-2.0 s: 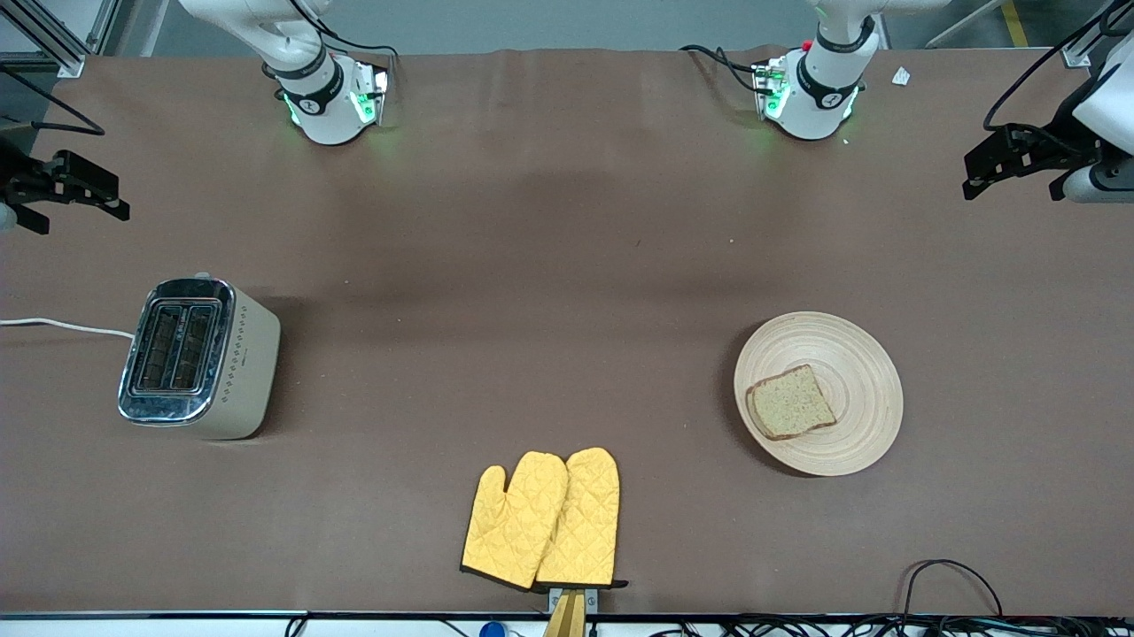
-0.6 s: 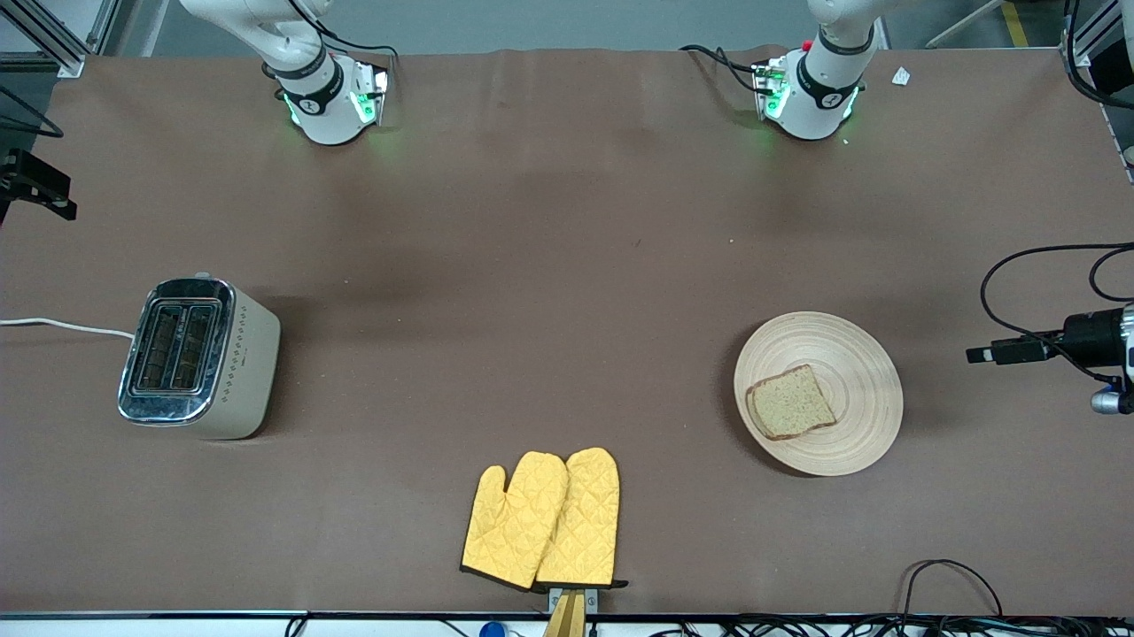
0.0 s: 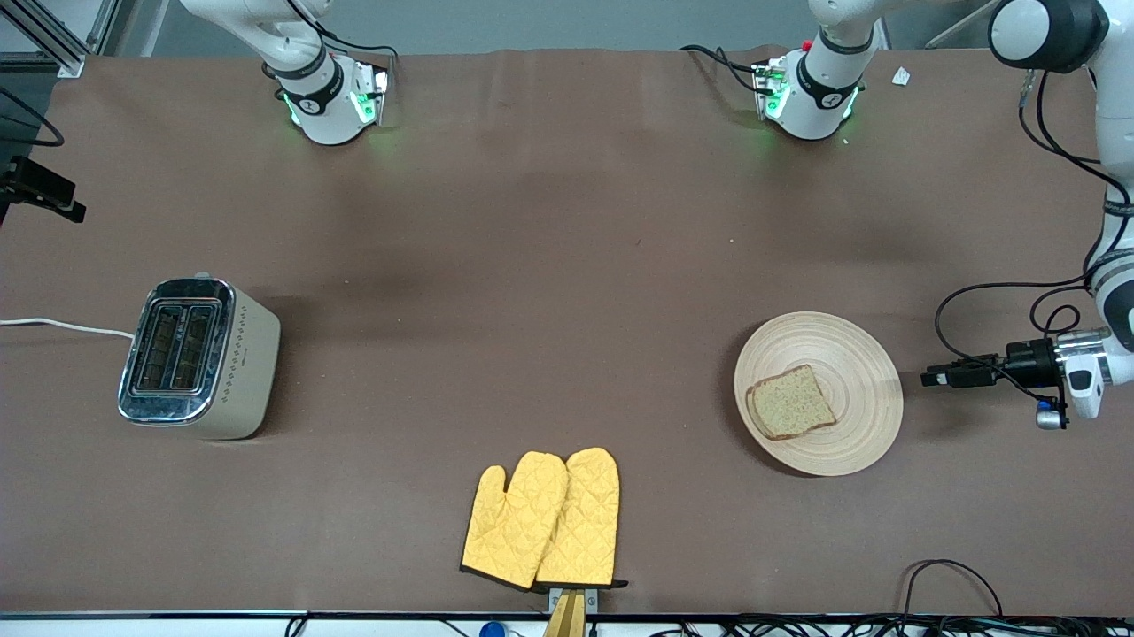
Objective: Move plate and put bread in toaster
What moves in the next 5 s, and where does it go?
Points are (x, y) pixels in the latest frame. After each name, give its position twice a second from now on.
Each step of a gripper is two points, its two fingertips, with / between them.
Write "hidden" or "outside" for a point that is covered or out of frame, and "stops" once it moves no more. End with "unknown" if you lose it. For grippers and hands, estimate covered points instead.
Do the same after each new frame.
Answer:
round wooden plate: (819, 393) (819, 393) (802, 395) (776, 398) (707, 388) (595, 364) (535, 351) (502, 344) stops
slice of bread: (790, 403) (790, 403) (773, 406) (745, 410) (674, 398) (562, 371) (504, 358) (472, 351) stops
robot's left gripper: (924, 381)/(929, 373) (902, 395)/(905, 388) (888, 395)/(890, 392) (880, 397)/(880, 397) (805, 394)/(807, 395) (653, 370)/(655, 371) (571, 350)/(573, 351) (570, 353)/(576, 357) (646, 415)/(667, 419) (765, 443)/(798, 436) (834, 390)/(882, 379)
robot's right gripper: (2, 210)/(81, 214) (13, 209)/(90, 212) (18, 208)/(95, 210) (21, 199)/(97, 200) (49, 198)/(124, 196) (98, 200)/(171, 193) (162, 253)/(225, 244) (237, 304)/(293, 299) (343, 328)/(394, 325) (402, 348)/(449, 343) (414, 352)/(452, 349)

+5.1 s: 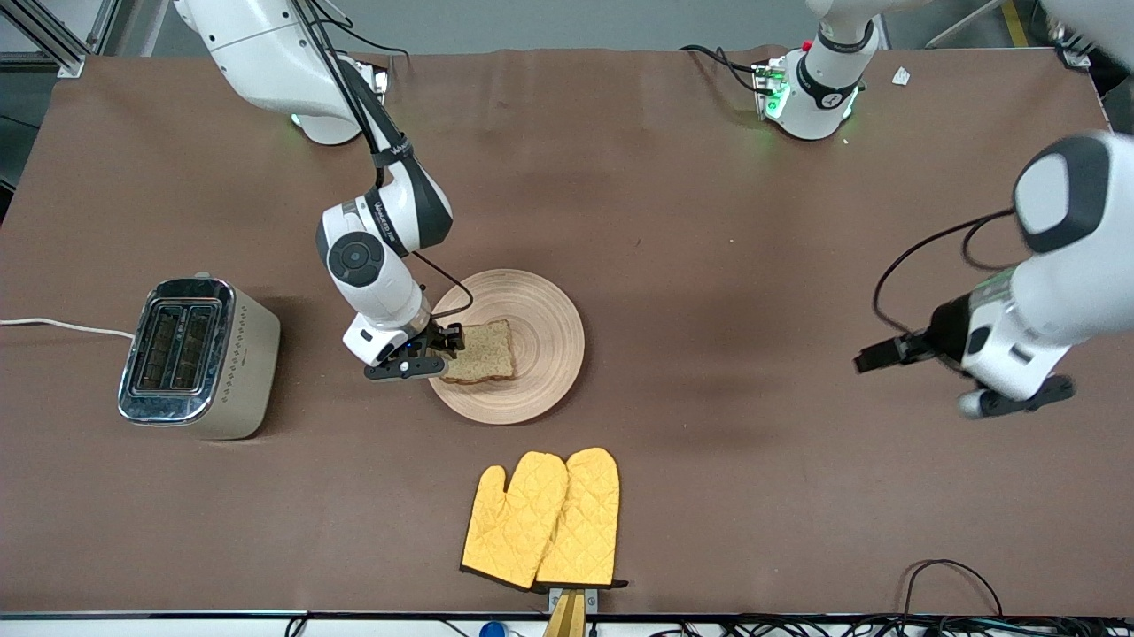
slice of bread: (475, 352) (475, 352) (477, 352) (478, 351) (479, 350) (439, 343) (327, 333) (224, 332) (162, 335) (153, 347) (155, 348)
robot's left gripper: (863, 362)/(915, 351) (964, 245)/(1032, 229) (978, 215)/(1052, 203) (973, 213)/(1047, 202) (973, 213)/(1048, 201) (973, 213)/(1048, 201) stops
robot's right gripper: (415, 352)/(451, 349) (420, 351)/(448, 349) (431, 348)/(453, 345) (435, 347)/(451, 345) (441, 346)/(443, 346) (421, 331)/(423, 331) (292, 316)/(294, 316) (168, 309)/(171, 310) (106, 304)/(110, 305) (93, 322)/(96, 323) (90, 323)/(94, 323)

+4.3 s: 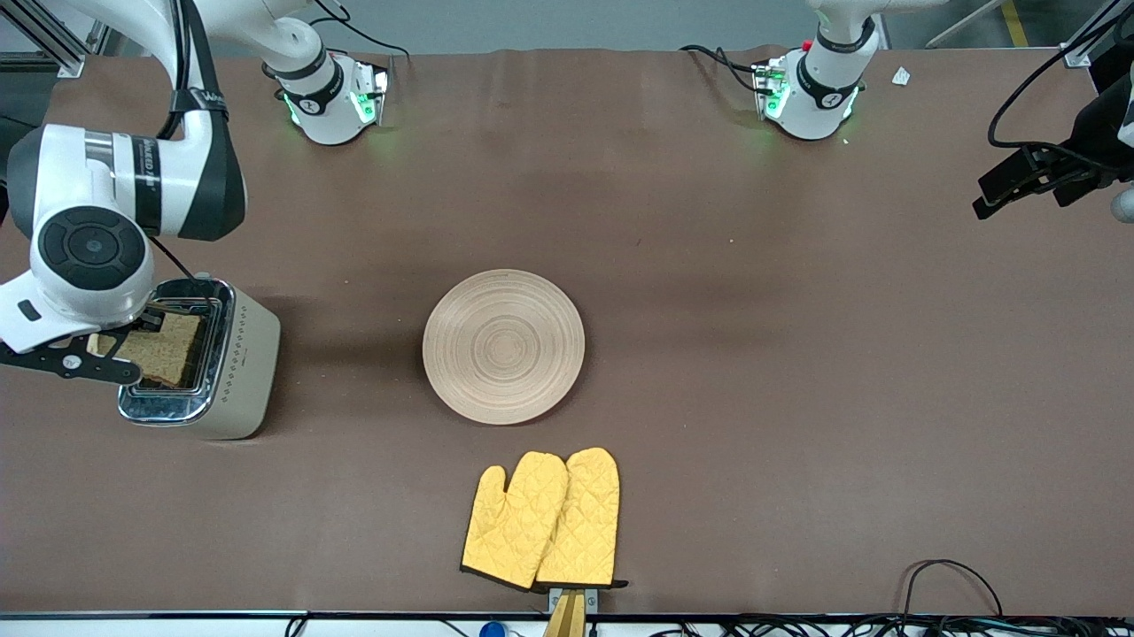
slice of bread: (152, 347) (155, 348) (157, 348) (163, 350) (171, 350) (176, 350) stops
robot's right gripper: (98, 317)/(102, 318) (90, 323)/(94, 323) (97, 322)/(101, 323) (109, 320)/(113, 321) (123, 318)/(126, 319) (142, 318)/(146, 318) (151, 311)/(154, 311) (157, 304)/(160, 304) (159, 297)/(162, 297) (158, 319)/(161, 319) (163, 338)/(166, 338)

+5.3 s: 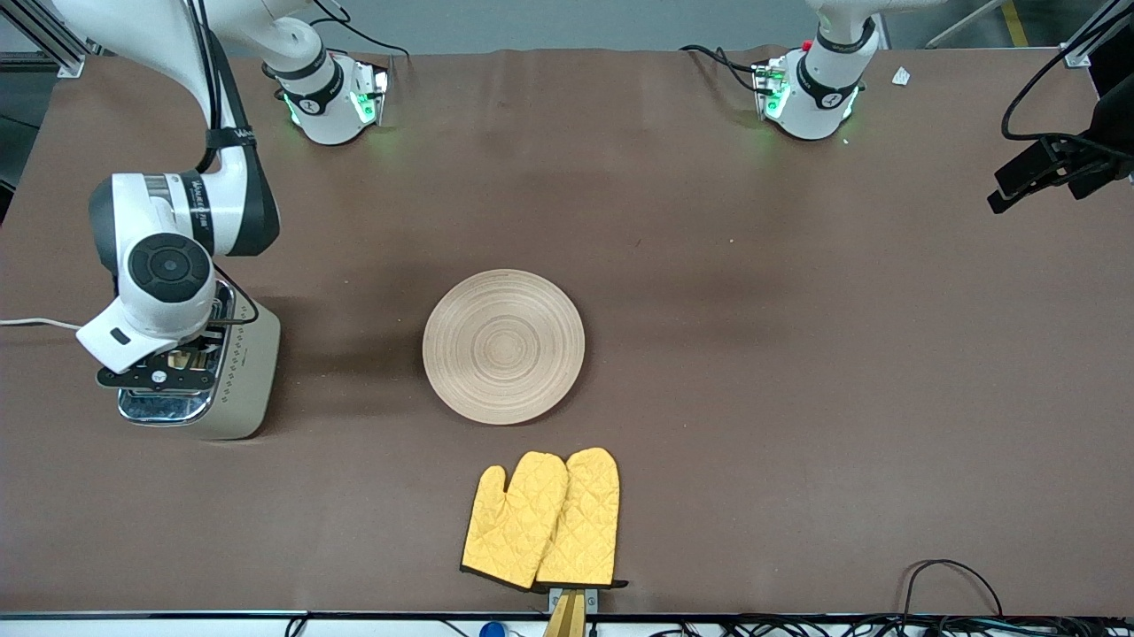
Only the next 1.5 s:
robot's right gripper: (148, 341)/(181, 343) (151, 318)/(218, 329) (98, 282)/(173, 294) (13, 226)/(93, 234)

